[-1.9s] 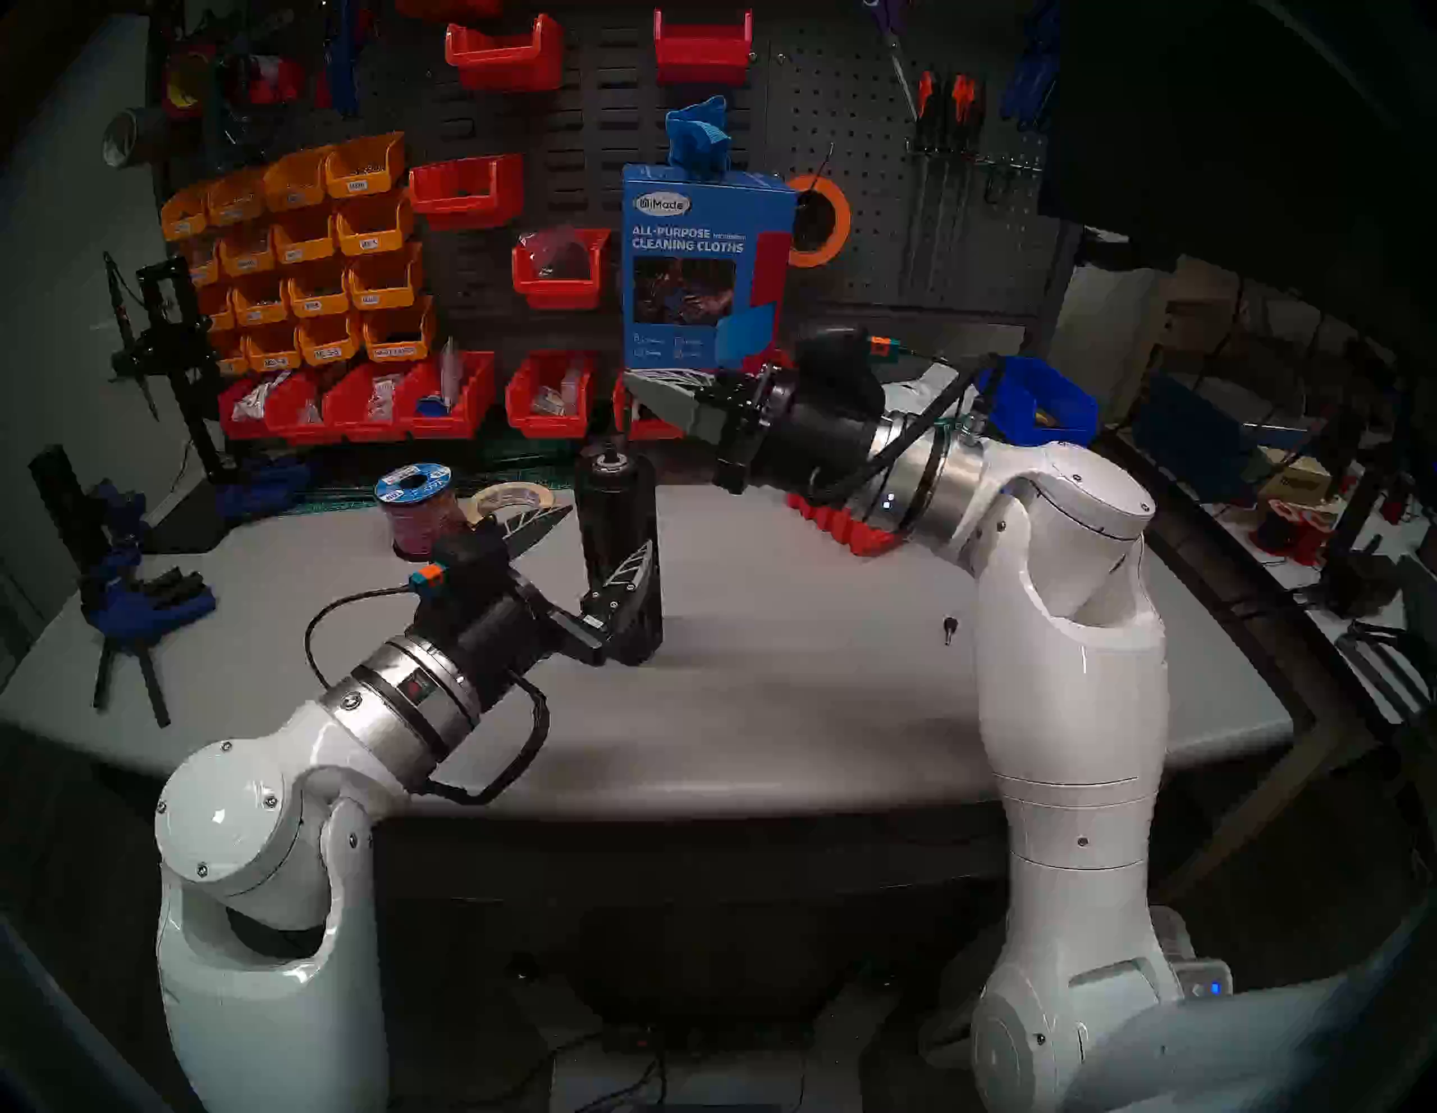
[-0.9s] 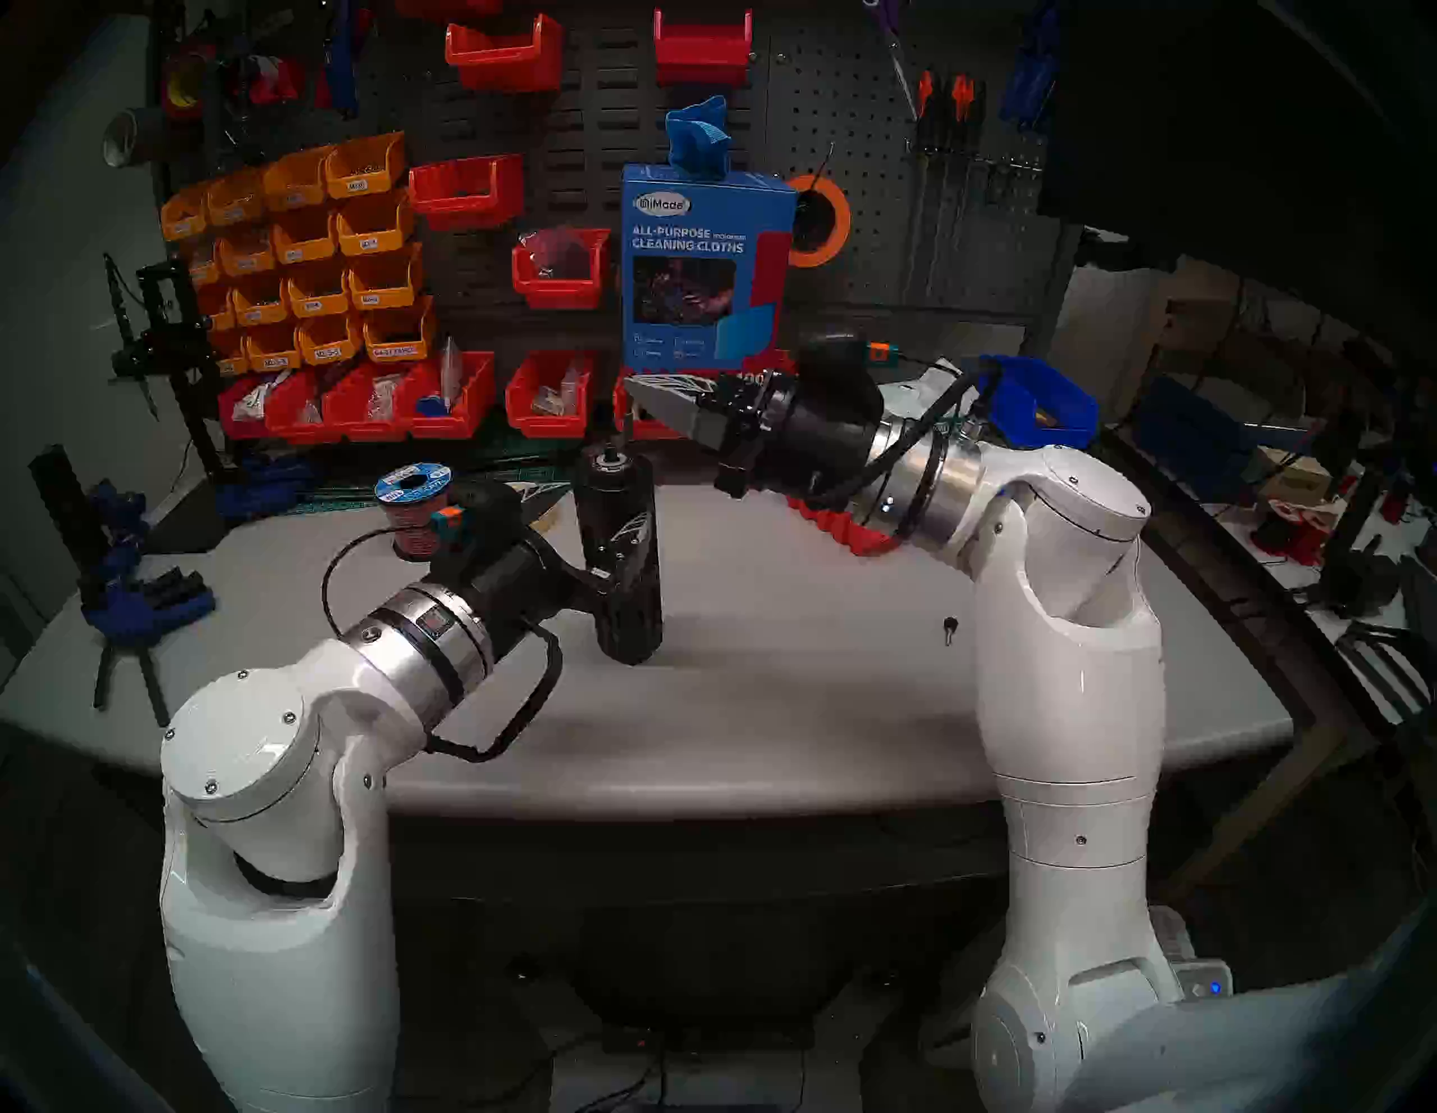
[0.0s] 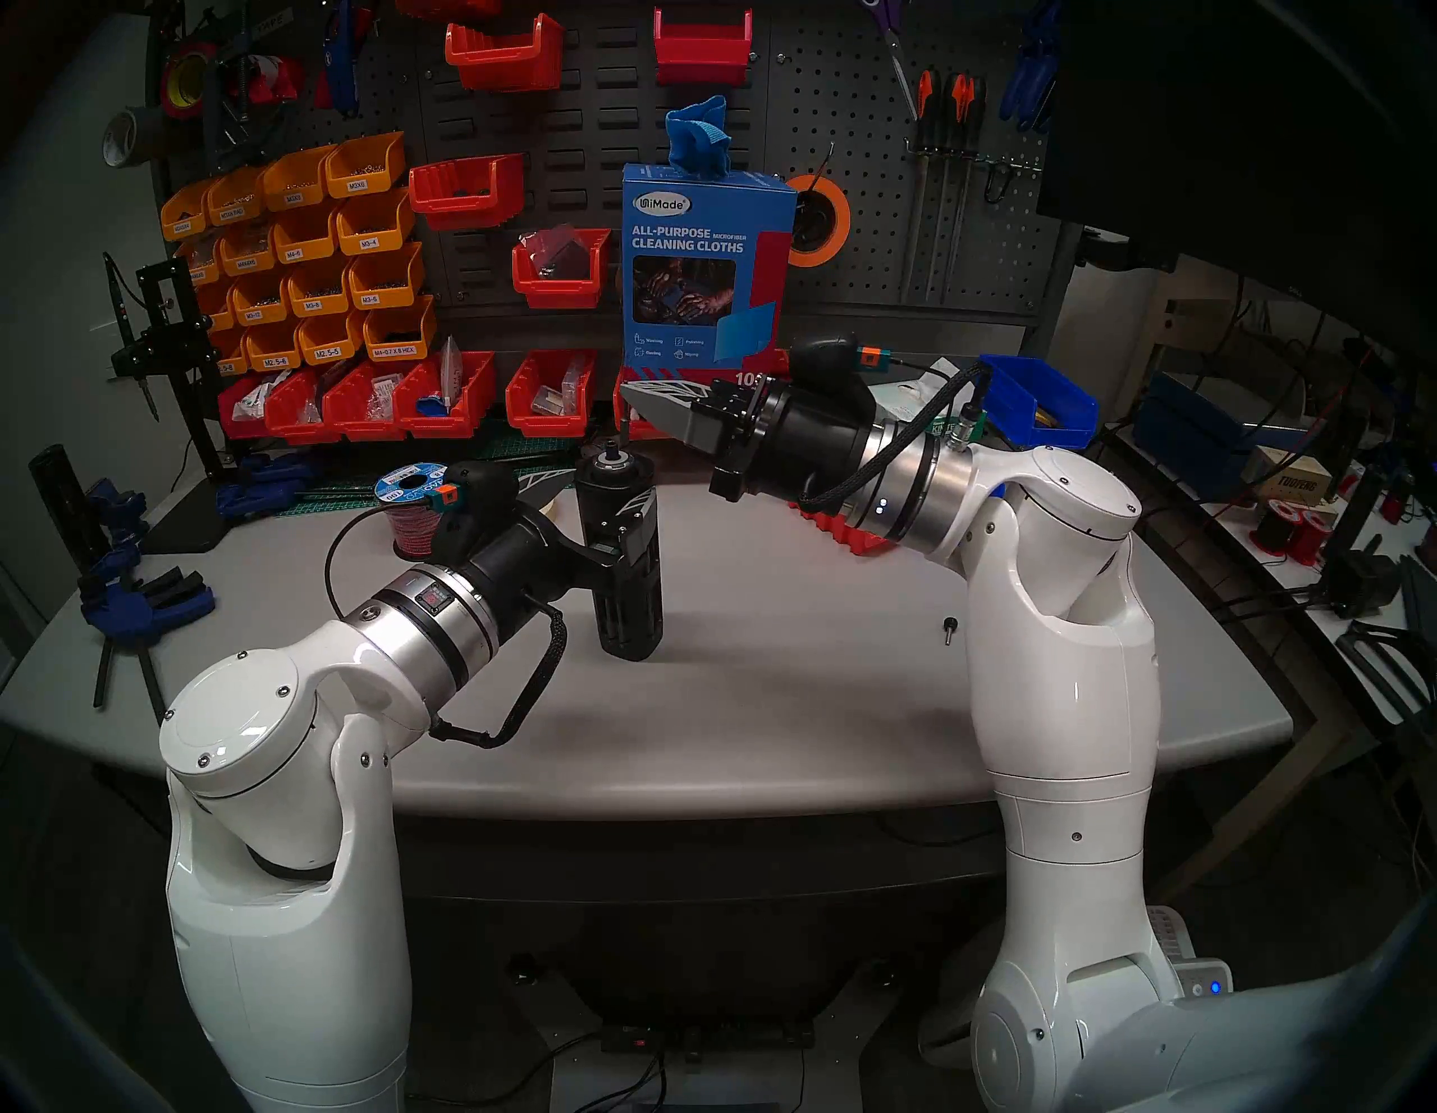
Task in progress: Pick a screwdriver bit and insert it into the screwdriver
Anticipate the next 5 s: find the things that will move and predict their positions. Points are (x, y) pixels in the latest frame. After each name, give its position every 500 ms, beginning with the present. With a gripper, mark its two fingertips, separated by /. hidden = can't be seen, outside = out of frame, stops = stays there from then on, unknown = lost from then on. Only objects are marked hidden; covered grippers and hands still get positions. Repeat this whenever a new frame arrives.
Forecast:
robot's left gripper: (547, 491)/(626, 512) (558, 502)/(622, 521) (584, 511)/(618, 522) (576, 513)/(608, 525) (573, 518)/(604, 533) (584, 516)/(614, 530) stops

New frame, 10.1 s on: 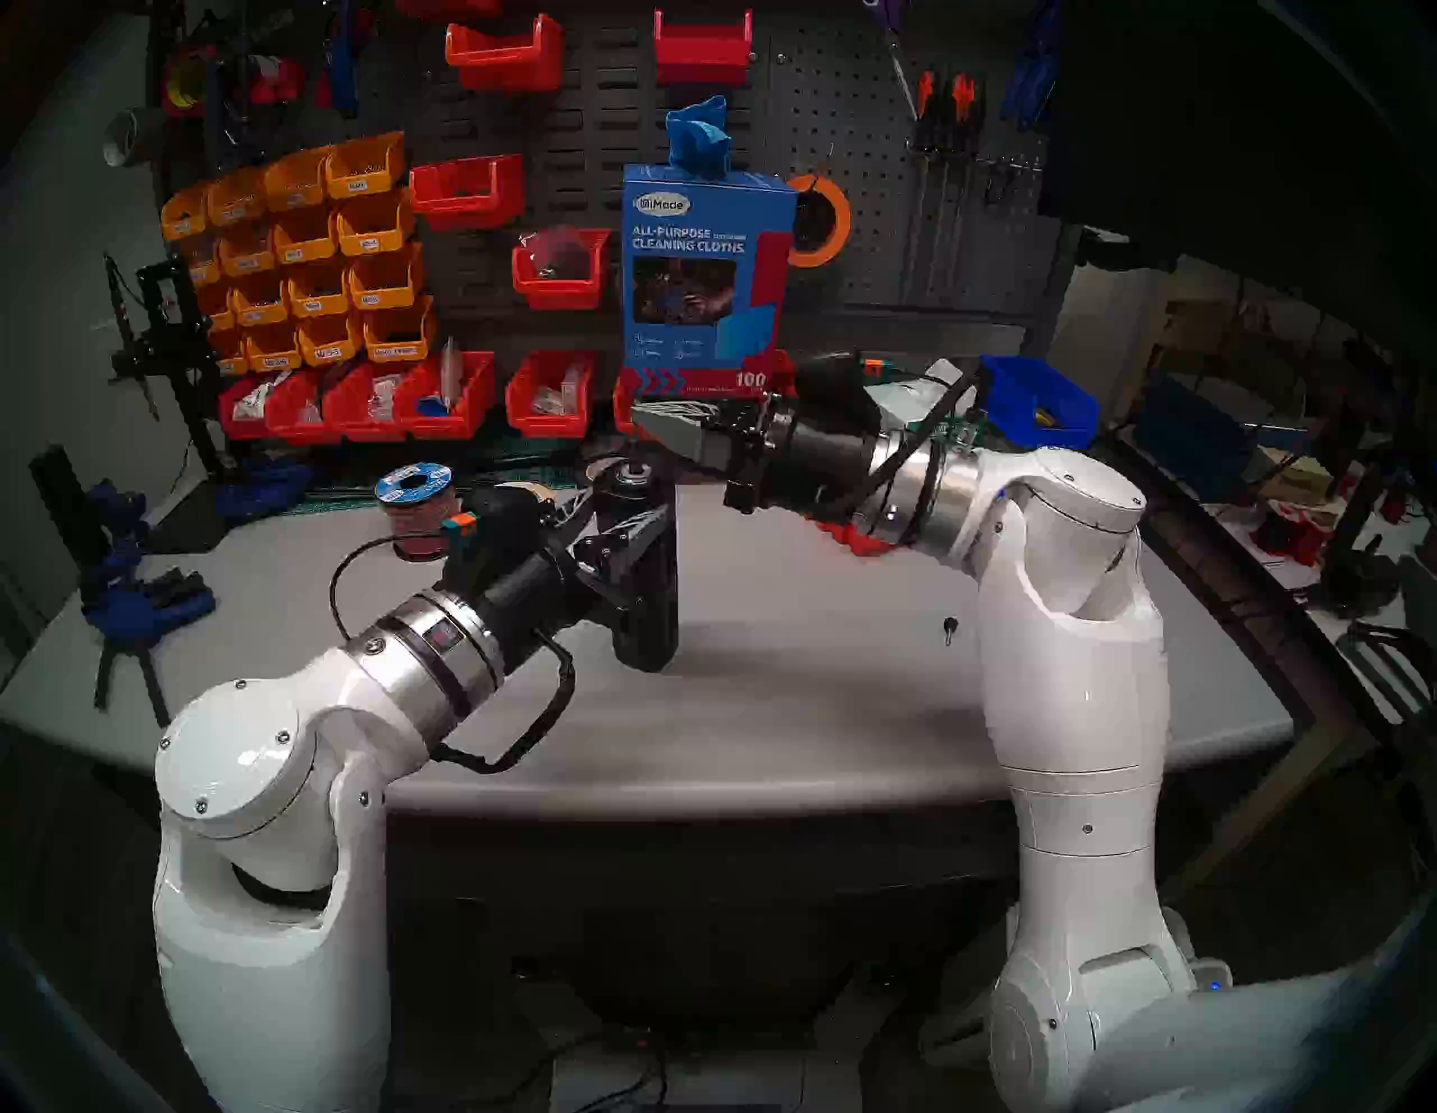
black cylindrical screwdriver: (640, 563) (640, 563) (640, 563) (640, 563) (640, 563) (624, 563) (608, 566) stops
dark screwdriver bit: (635, 438) (638, 442) (636, 442) (634, 442) (629, 440) (606, 433) (593, 438) stops
robot's left gripper: (589, 516)/(620, 531) (593, 519)/(624, 534) (569, 513)/(645, 552) (562, 506)/(638, 546) (552, 501)/(628, 540) (497, 493)/(573, 527) (477, 515)/(550, 550) (396, 507)/(471, 537) (330, 511)/(409, 531) (320, 527)/(407, 540) (322, 544)/(412, 553)
robot's right gripper: (691, 430)/(690, 431) (691, 436)/(690, 437) (689, 439)/(688, 440) (687, 439)/(686, 440) (689, 435)/(679, 446) (711, 413)/(683, 443) (739, 413)/(704, 452) (765, 411)/(727, 449) (807, 447)/(758, 486) (830, 468)/(778, 505) (826, 465)/(772, 501)

